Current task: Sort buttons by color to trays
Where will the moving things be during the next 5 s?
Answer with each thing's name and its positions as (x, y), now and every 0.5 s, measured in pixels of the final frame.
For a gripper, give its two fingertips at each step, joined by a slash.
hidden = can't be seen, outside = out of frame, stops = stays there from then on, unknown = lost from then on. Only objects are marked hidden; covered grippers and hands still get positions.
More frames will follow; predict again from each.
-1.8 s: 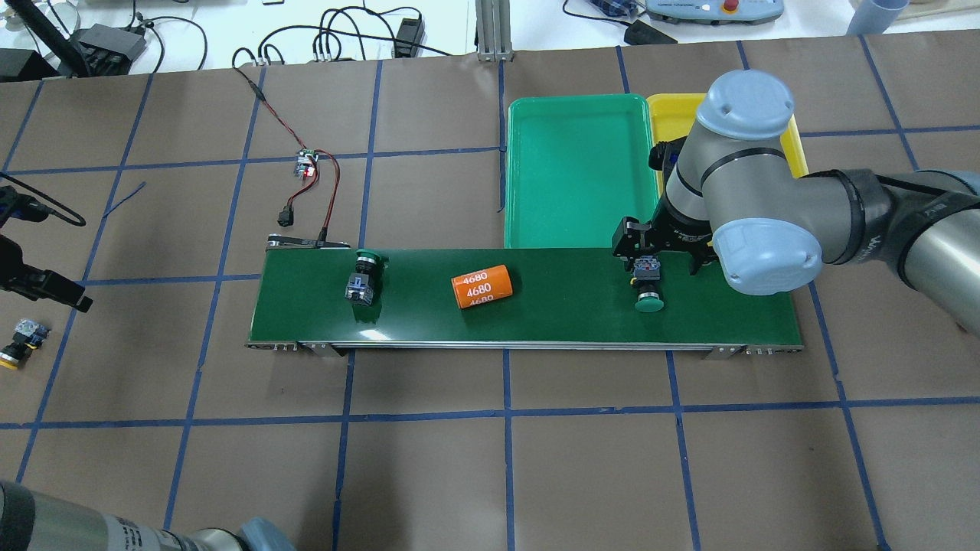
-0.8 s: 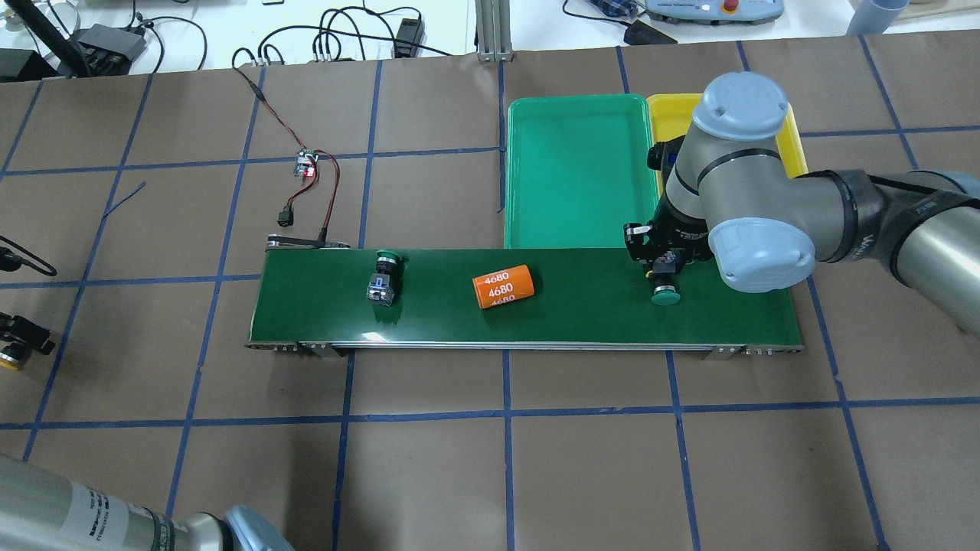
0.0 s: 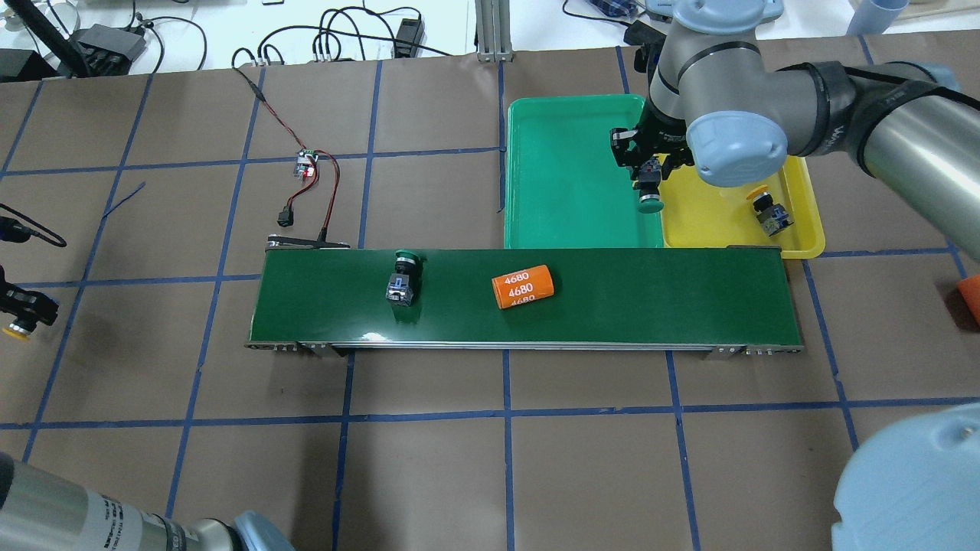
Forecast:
green push button: (648, 187) (634, 205) stops
green push button: (403, 277) (414, 278) (425, 278) (436, 277) (448, 278) (460, 278) (471, 277) (481, 277) (491, 277) (501, 277) (512, 278)
orange cylinder labeled 4680: (522, 286) (533, 286) (545, 286) (557, 286) (569, 286) (581, 286) (592, 286) (603, 286) (614, 286) (624, 286) (635, 286)
yellow push button: (26, 315) (114, 266) (199, 272) (285, 284) (340, 291) (353, 291) (364, 291) (374, 291) (384, 291) (393, 291) (404, 291)
robot's left gripper: (27, 321)/(48, 325) (110, 264)/(131, 271) (211, 264)/(235, 265) (301, 284)/(326, 277) (323, 296)/(357, 287) (276, 248)/(338, 230) (226, 195)/(300, 182) (207, 203)/(284, 194) (210, 183)/(285, 175) (205, 189)/(281, 181) (203, 193)/(279, 185)
robot's right gripper: (635, 175)/(662, 175) (622, 181)/(678, 181) (653, 219)/(714, 217) (680, 233)/(740, 232) (681, 230)/(742, 229) stops

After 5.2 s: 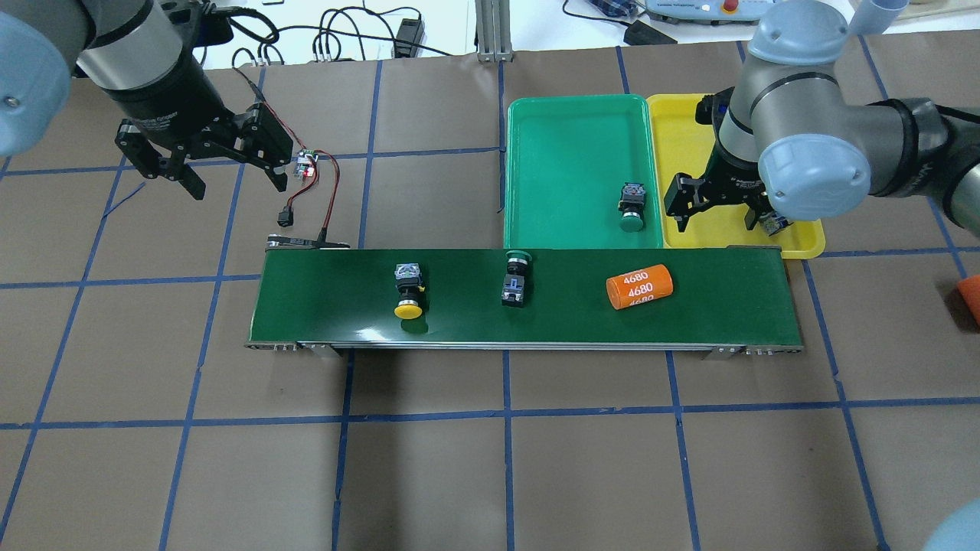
green push button: (516, 279) (527, 277) (538, 278) (547, 277) (559, 278) (570, 279) (580, 279) (590, 279) (600, 279) (611, 279) (622, 279)
orange cylinder labeled 4680: (640, 286) (651, 286) (662, 286) (671, 286) (683, 286) (694, 286) (705, 285) (715, 285) (727, 285) (739, 285) (750, 285)
yellow push button: (409, 291) (420, 291) (431, 291) (439, 291) (450, 291) (461, 291) (471, 291) (481, 291) (492, 291) (503, 291) (515, 291)
robot's right gripper: (683, 226)/(745, 224) (680, 225)/(741, 225) (678, 227)/(740, 226) (679, 230)/(741, 230) (678, 232)/(741, 232) (678, 233)/(741, 233) (678, 233)/(741, 232) (678, 232)/(741, 231) (680, 229)/(743, 229) (672, 233)/(735, 234) (658, 245)/(721, 248)

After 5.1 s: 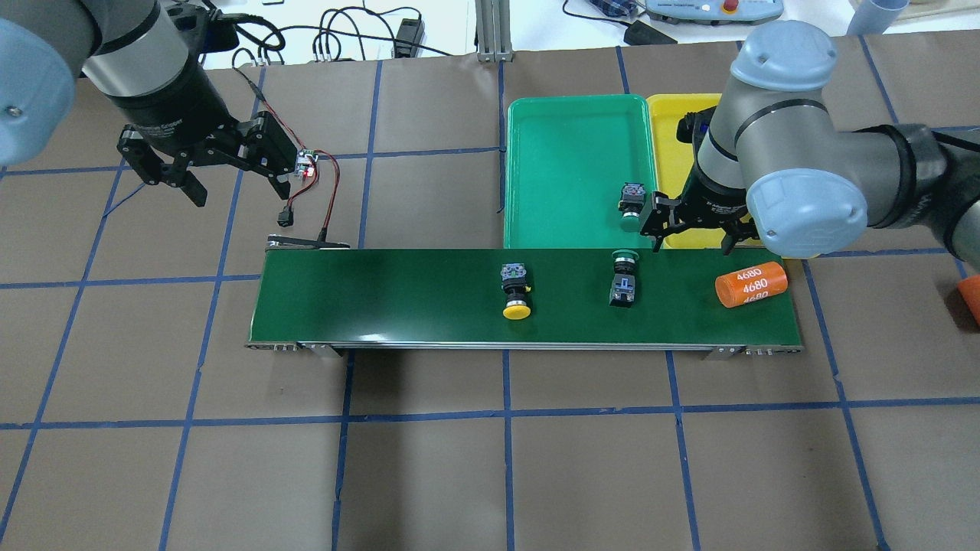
green push button: (623, 279) (635, 279) (647, 279) (658, 275) (651, 228) (610, 185) (585, 181) stops
orange cylinder labeled 4680: (752, 285) (764, 285) (777, 285) (791, 285) (825, 281) (845, 278) stops
yellow push button: (516, 291) (527, 291) (538, 291) (550, 291) (562, 291) (574, 291) (586, 291) (598, 291) (611, 291) (623, 291) (636, 291)
robot's left gripper: (205, 200)/(282, 193) (205, 201)/(282, 193) (198, 198)/(276, 191) (189, 196)/(269, 189) (172, 195)/(254, 191) (171, 195)/(253, 191) (170, 196)/(252, 193) (169, 197)/(252, 193) (170, 197)/(252, 193) (175, 198)/(257, 193) (179, 199)/(260, 190)
robot's right gripper: (657, 246)/(720, 249) (632, 259)/(696, 265) (626, 275)/(688, 280) (636, 293)/(677, 297) (640, 249)/(662, 251) (600, 180)/(621, 181) (591, 187)/(648, 189) (611, 204)/(671, 207) (613, 205)/(673, 207) (614, 205)/(674, 208) (616, 240)/(675, 243)

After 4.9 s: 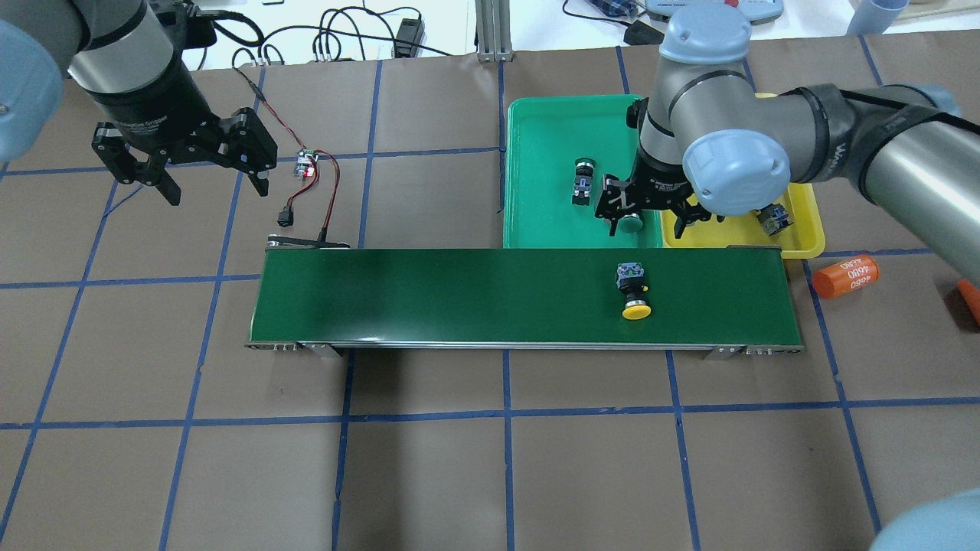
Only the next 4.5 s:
yellow push button: (634, 291) (644, 291) (653, 289) (679, 240) (702, 194) (698, 203) stops
robot's right gripper: (615, 230)/(675, 233) (618, 277)/(676, 280) (634, 278)/(666, 279) (674, 205)/(700, 206) (696, 163)/(735, 165) (694, 164)/(747, 166) (701, 161)/(758, 164) (696, 163)/(754, 165) stops

